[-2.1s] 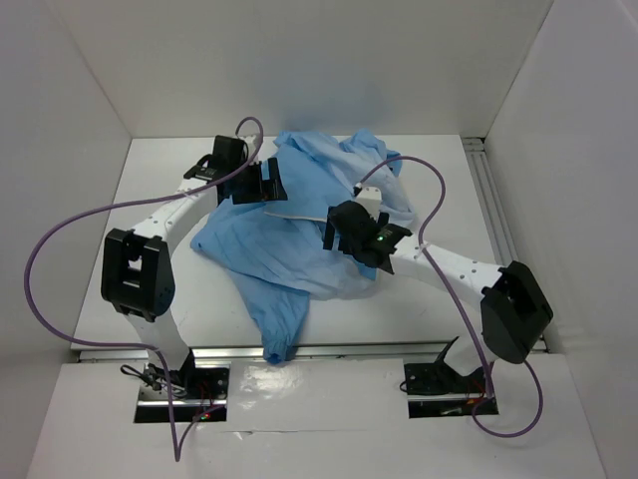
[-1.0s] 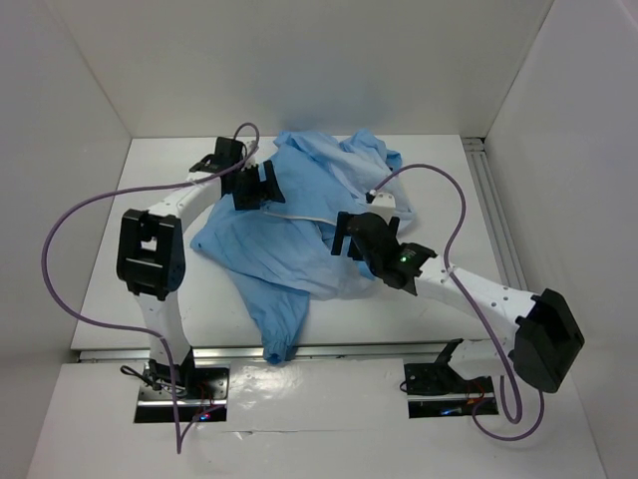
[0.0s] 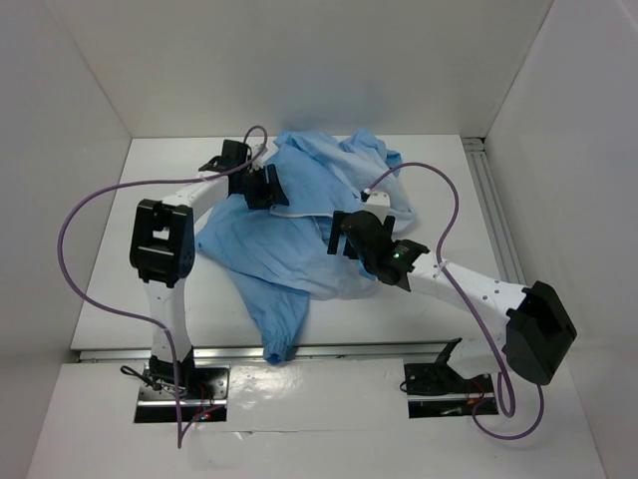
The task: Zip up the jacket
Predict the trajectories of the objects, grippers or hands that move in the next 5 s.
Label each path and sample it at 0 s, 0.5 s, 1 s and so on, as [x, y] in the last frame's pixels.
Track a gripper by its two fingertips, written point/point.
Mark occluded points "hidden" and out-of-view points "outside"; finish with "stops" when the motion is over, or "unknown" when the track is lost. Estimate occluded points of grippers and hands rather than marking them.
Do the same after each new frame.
robot's left gripper: [274, 207]/[289, 203] [277, 211]/[290, 206] [278, 214]/[293, 208] [276, 215]/[293, 208] [275, 219]/[293, 211] [282, 212]/[290, 208] [284, 212]/[291, 208] [290, 208]/[290, 208] [278, 201]/[278, 201] [266, 161]/[266, 161] [268, 169]/[268, 169]
robot's right gripper: [334, 238]/[367, 241] [335, 237]/[369, 240] [335, 237]/[369, 240] [336, 237]/[369, 240] [334, 237]/[368, 241] [335, 238]/[368, 241] [335, 236]/[369, 239] [336, 234]/[370, 238] [313, 236]/[346, 233] [280, 225]/[305, 220] [291, 217]/[309, 216]

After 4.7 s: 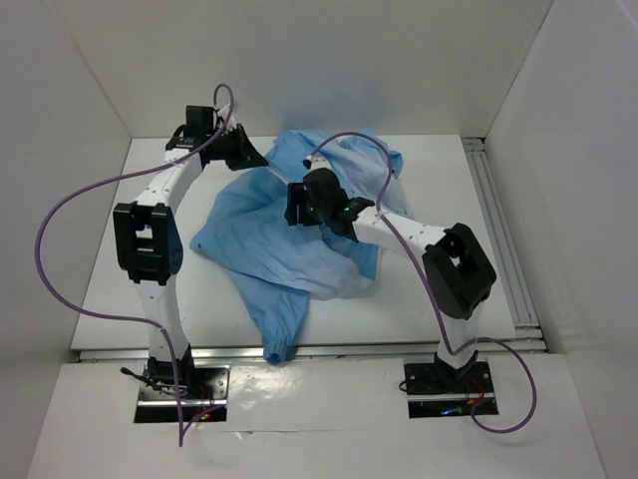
robot's left gripper: [267, 163]/[267, 163] [268, 169]/[268, 169] [273, 172]/[273, 172] [276, 173]/[276, 173] [278, 175]/[278, 175] [281, 196]/[281, 196] [287, 198]/[287, 198] [287, 195]/[287, 195] [288, 193]/[288, 193] [284, 213]/[284, 213] [284, 220]/[300, 210]
robot's right gripper: [285, 216]/[306, 214] [292, 216]/[306, 215] [293, 217]/[318, 215] [302, 218]/[302, 218] [308, 228]/[308, 228] [318, 269]/[339, 263] [329, 232]/[351, 235] [318, 248]/[333, 250] [313, 245]/[313, 245] [301, 240]/[301, 240] [307, 257]/[307, 257]

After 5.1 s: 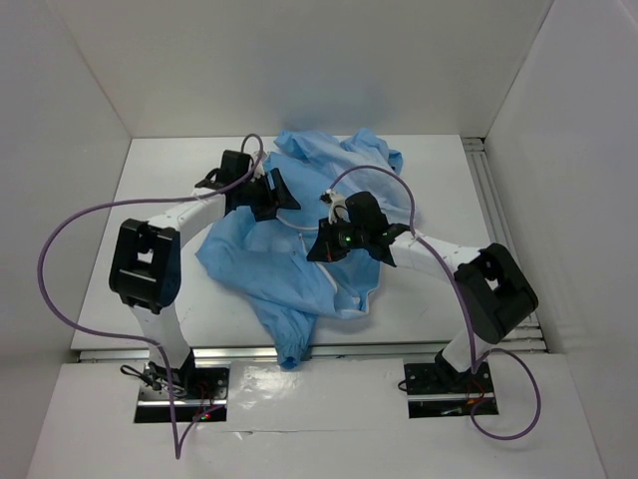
robot's left gripper: [283, 216]/[300, 207] [274, 220]/[294, 215] [279, 215]/[290, 214] [288, 214]/[288, 214] [292, 212]/[292, 212] [296, 197]/[296, 197] [301, 191]/[301, 191] stops
robot's right gripper: [308, 258]/[308, 258] [309, 260]/[309, 260] [309, 261]/[309, 261] [309, 260]/[309, 260] [303, 261]/[303, 261] [314, 237]/[316, 237] [327, 228]/[337, 227] [312, 227]/[325, 226] [313, 233]/[323, 232] [310, 235]/[318, 235] [316, 239]/[319, 239]

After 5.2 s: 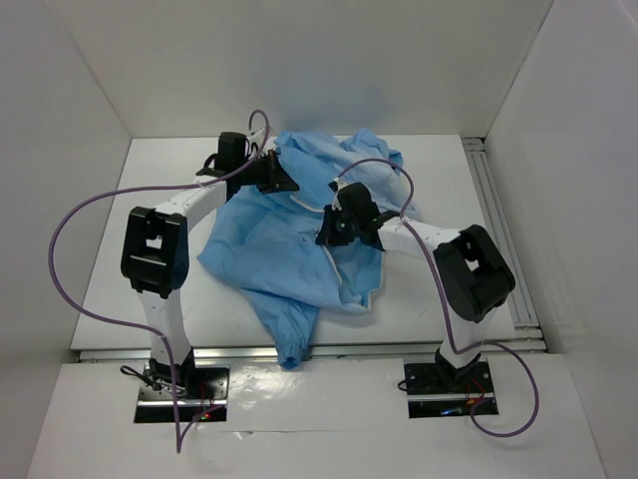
robot's left gripper: [299, 187]/[299, 187] [305, 188]/[305, 188] [307, 195]/[307, 195] [307, 195]/[307, 195] [310, 197]/[310, 197] [312, 201]/[312, 201] stops
robot's right gripper: [317, 241]/[317, 241] [301, 236]/[301, 236] [296, 230]/[296, 230] [301, 229]/[301, 229] stops

